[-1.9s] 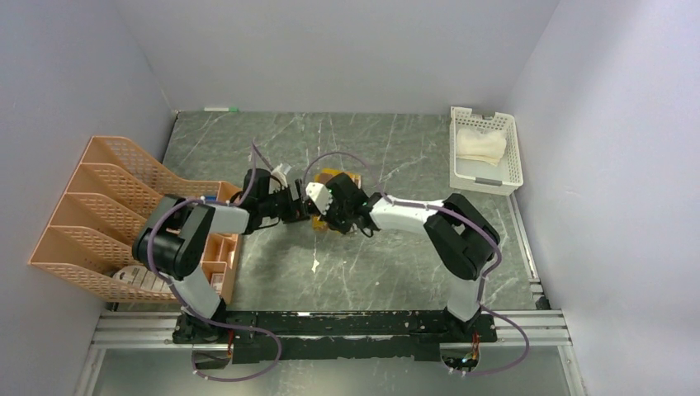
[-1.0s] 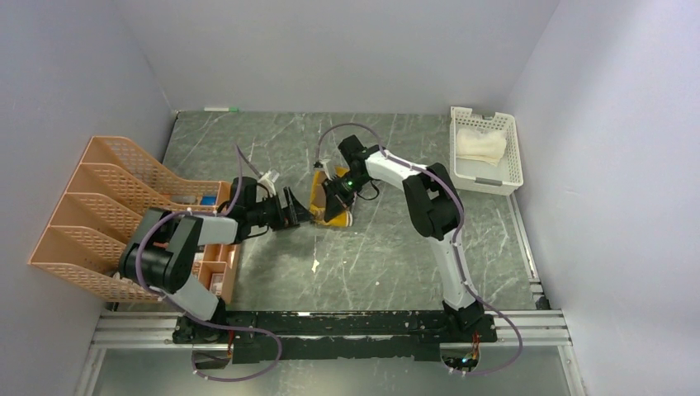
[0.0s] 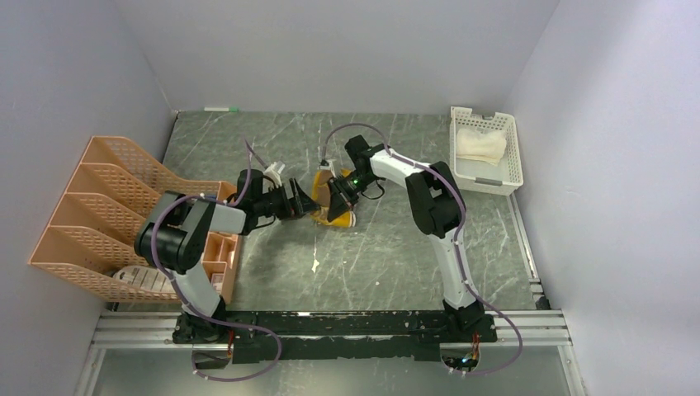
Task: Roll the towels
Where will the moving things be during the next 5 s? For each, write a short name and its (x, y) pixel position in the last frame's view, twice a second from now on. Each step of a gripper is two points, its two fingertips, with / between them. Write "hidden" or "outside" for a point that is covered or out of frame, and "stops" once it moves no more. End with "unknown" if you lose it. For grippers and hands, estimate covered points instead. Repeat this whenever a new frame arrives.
yellow patterned towel: (334, 199) (334, 200) (335, 200) (337, 196) (338, 192) (338, 190) (335, 182) (331, 197) (328, 204) (331, 209) (331, 209)
robot's left gripper: (304, 212)/(320, 208) (313, 212)/(325, 210) (321, 216)/(322, 215) (321, 211)/(322, 211) (321, 211)/(321, 211) (321, 211)/(321, 211) (304, 196)/(318, 191) (300, 208)/(314, 202) (307, 218)/(322, 215) (297, 225)/(315, 222) (310, 220)/(323, 218)
robot's right gripper: (329, 220)/(329, 220) (329, 220)/(329, 220) (332, 215)/(335, 213) (337, 237)/(347, 206) (331, 230)/(333, 206) (334, 213)/(335, 208) (334, 196)/(334, 195) (329, 222)/(329, 222) (330, 223)/(330, 223) (332, 228)/(332, 228) (332, 229)/(332, 229)

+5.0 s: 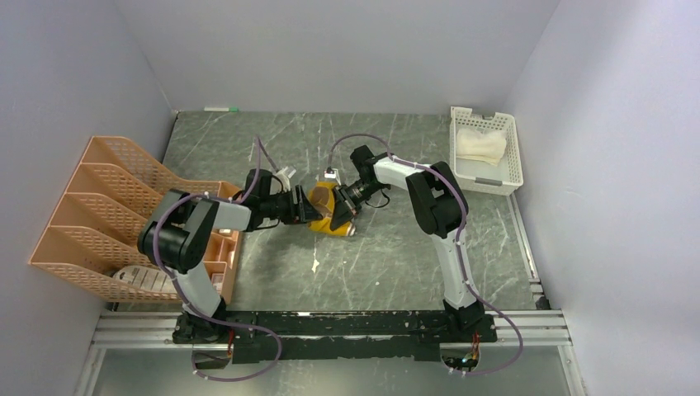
yellow patterned towel: (331, 209) (331, 209) (334, 208) (336, 205) (336, 205) (331, 216) (326, 227) (324, 233) stops
robot's left gripper: (311, 220)/(322, 218) (317, 222)/(318, 222) (321, 220)/(321, 220) (321, 221)/(322, 220) (320, 221)/(321, 220) (317, 215)/(318, 215) (299, 195)/(311, 190) (287, 234)/(301, 229) (298, 260)/(314, 256) (296, 246)/(314, 242) (310, 245)/(314, 244)
robot's right gripper: (332, 229)/(332, 229) (326, 219)/(336, 212) (333, 219)/(350, 192) (329, 234)/(332, 204) (329, 232)/(329, 210) (328, 217)/(328, 213) (320, 234)/(321, 231) (323, 251)/(323, 250) stops

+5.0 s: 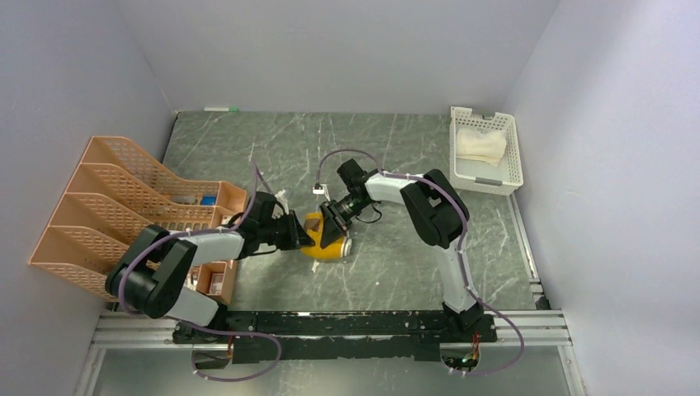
robot's left gripper: (311, 245)/(314, 244) (313, 240)/(314, 240) (316, 239)/(317, 239) (316, 239)/(317, 239) (306, 237)/(320, 232) (286, 226)/(303, 218) (290, 246)/(306, 237) (297, 241)/(314, 230) (309, 235)/(318, 229) (313, 227)/(316, 225) (315, 219)/(318, 218)
robot's right gripper: (321, 246)/(323, 245) (334, 228)/(350, 199) (332, 262)/(335, 230) (330, 255)/(330, 229) (331, 239)/(332, 233) (326, 227)/(328, 223) (318, 235)/(319, 233) (318, 246)/(319, 246) (317, 246)/(318, 247) (321, 226)/(338, 213) (321, 239)/(335, 210)

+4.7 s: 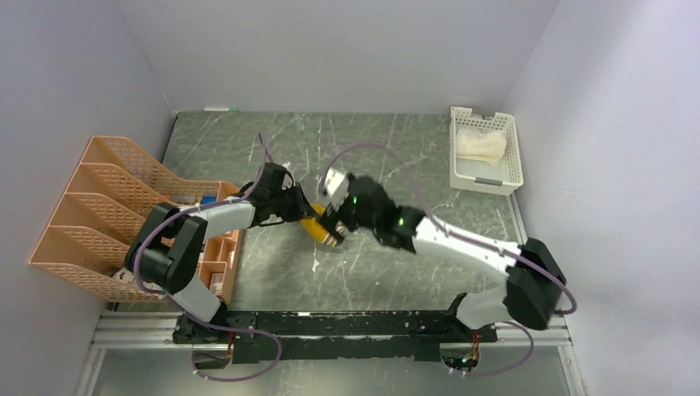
yellow patterned towel: (322, 225) (323, 223) (325, 220) (326, 221) (328, 223) (341, 206) (340, 199) (337, 196) (323, 212) (321, 207) (317, 194)
robot's left gripper: (313, 217)/(317, 216) (319, 218)/(322, 217) (321, 218)/(324, 217) (317, 216)/(321, 214) (293, 198)/(310, 189) (298, 215)/(313, 206) (320, 203)/(331, 190) (320, 197)/(331, 182) (320, 192)/(332, 177) (323, 183)/(326, 180) (321, 156)/(325, 153)
robot's right gripper: (325, 225)/(344, 198) (315, 242)/(329, 214) (316, 234)/(333, 214) (321, 224)/(323, 222) (323, 233)/(325, 231) (337, 197)/(339, 196) (329, 195)/(331, 193) (324, 198)/(326, 196) (309, 210)/(311, 207) (300, 221)/(319, 198) (318, 215)/(340, 189)

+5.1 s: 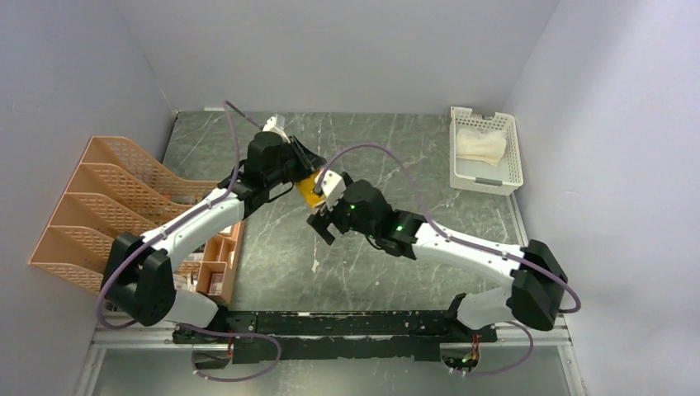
yellow patterned towel: (316, 190) (311, 188) (309, 184) (311, 177) (317, 169) (355, 155) (452, 148) hidden hidden (488, 159) (485, 168)
robot's left gripper: (320, 162)/(325, 159) (318, 169)/(323, 167) (319, 165)/(324, 162) (320, 156)/(325, 153) (320, 158)/(325, 156) (267, 135)/(287, 119) (274, 157)/(293, 144) (277, 162)/(295, 149) stops
robot's right gripper: (314, 224)/(334, 196) (309, 200)/(332, 175) (299, 203)/(320, 178) (307, 198)/(325, 181) (319, 190)/(321, 187) (365, 173)/(368, 171) (458, 142)/(460, 144) (468, 160)/(467, 163) (476, 149)/(476, 152) (473, 130)/(471, 157) (472, 138)/(470, 166)

